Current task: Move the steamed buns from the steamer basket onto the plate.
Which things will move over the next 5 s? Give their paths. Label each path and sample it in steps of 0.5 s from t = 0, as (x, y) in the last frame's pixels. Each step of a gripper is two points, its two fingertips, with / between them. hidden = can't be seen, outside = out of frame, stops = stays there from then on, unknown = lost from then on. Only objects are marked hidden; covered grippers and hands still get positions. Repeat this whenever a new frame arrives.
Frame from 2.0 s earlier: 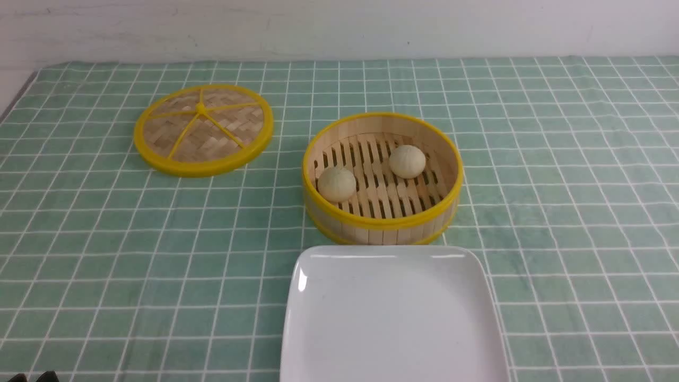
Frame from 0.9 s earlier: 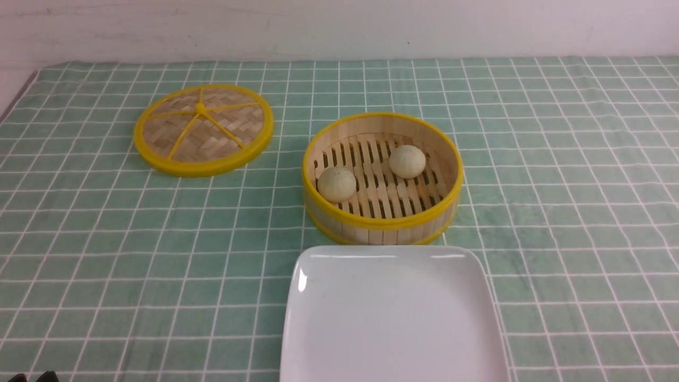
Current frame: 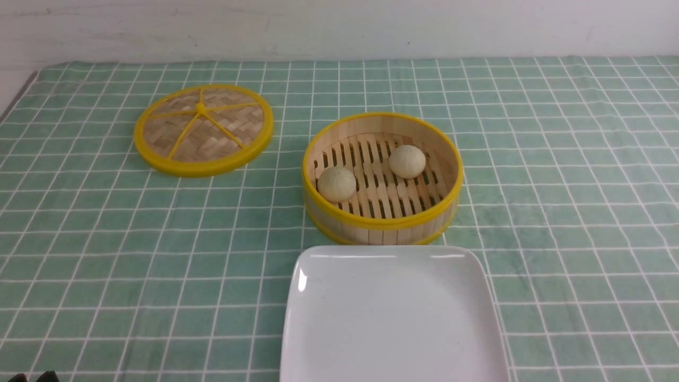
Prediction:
steamed bun: (407, 161) (407, 161) (407, 161) (407, 161) (407, 161) (407, 161) (407, 161) (407, 161) (408, 163) (409, 159) (410, 129)
robot's left gripper: outside outside outside (23, 330)/(37, 320) (35, 337)/(47, 326) (13, 313)/(38, 299) (44, 217)/(86, 205) (129, 187)/(165, 182) (149, 190)/(184, 191) stops
robot's right gripper: outside outside outside outside outside (585, 100)/(602, 92) (510, 47)/(527, 37) (431, 136)/(446, 119) (402, 152)/(417, 133) (401, 163)/(415, 144) (413, 148)/(414, 147)

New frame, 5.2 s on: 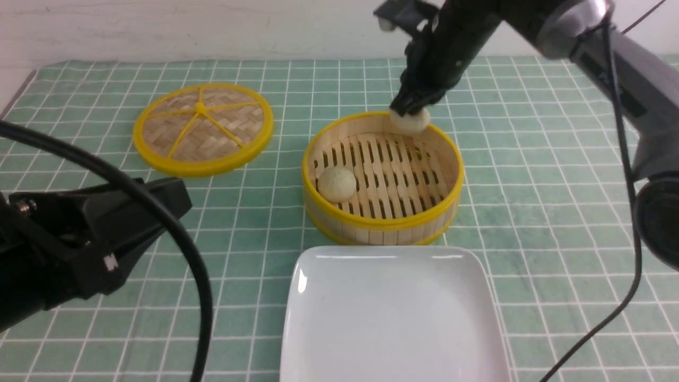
steamed bun: (411, 118) hidden hidden (450, 280) (448, 285) (443, 287) stops
robot's left gripper: (147, 189)/(183, 191) (143, 185)/(180, 188) (143, 184)/(181, 190) (143, 184)/(181, 189) (143, 184)/(181, 189) (162, 200)/(198, 208) (230, 137)/(259, 144) (263, 141)/(287, 152) (325, 157)/(349, 172) (312, 144)/(337, 158) (339, 175)/(363, 193)
robot's right gripper: (408, 101)/(409, 100) outside (474, 163)/(475, 162) (449, 269)/(450, 268) (445, 279)/(447, 277) (424, 273)/(453, 244) (485, 134)/(516, 94) (598, 137)/(626, 77) (662, 202)/outside outside outside

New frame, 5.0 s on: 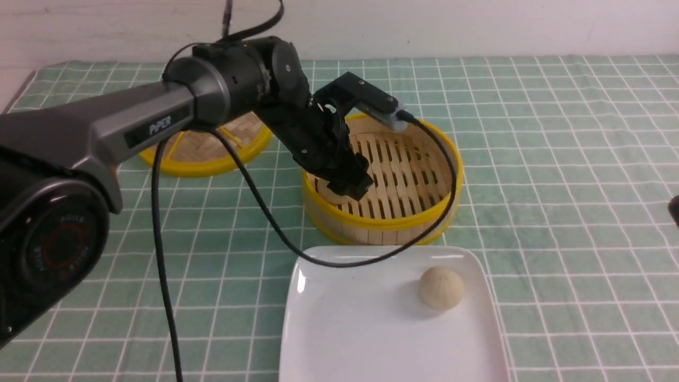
steamed bun: (335, 185) (332, 183) (332, 178) (319, 86) (276, 80) (341, 255) (361, 280) (363, 280) (363, 281) (362, 286) (364, 293)
robot's left gripper: (339, 175)/(363, 193) (331, 167)/(351, 189) (341, 171)/(343, 172) (325, 70)/(328, 71) (281, 64)/(284, 66) (345, 242)/(347, 244) (364, 281)/(366, 282) (368, 271)/(371, 272) (368, 269)/(371, 270) (365, 276)/(368, 278) (367, 284)/(376, 291)

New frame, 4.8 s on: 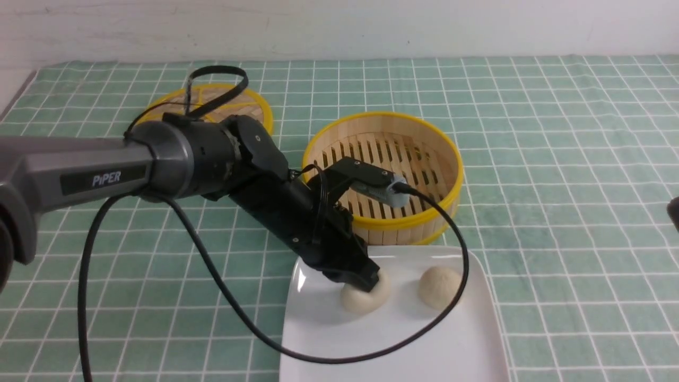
steamed bun: (364, 291) (364, 296) (373, 303) stops
robot's left gripper: (369, 283)/(372, 285) (363, 284)/(385, 299) (379, 209)/(405, 226) (273, 34)/(309, 66) outside outside outside outside outside stops

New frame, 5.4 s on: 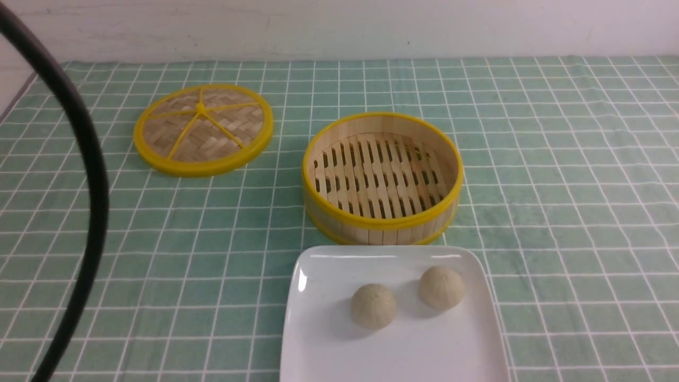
robot's left gripper: outside outside outside outside outside outside outside outside outside/(22, 344) outside outside

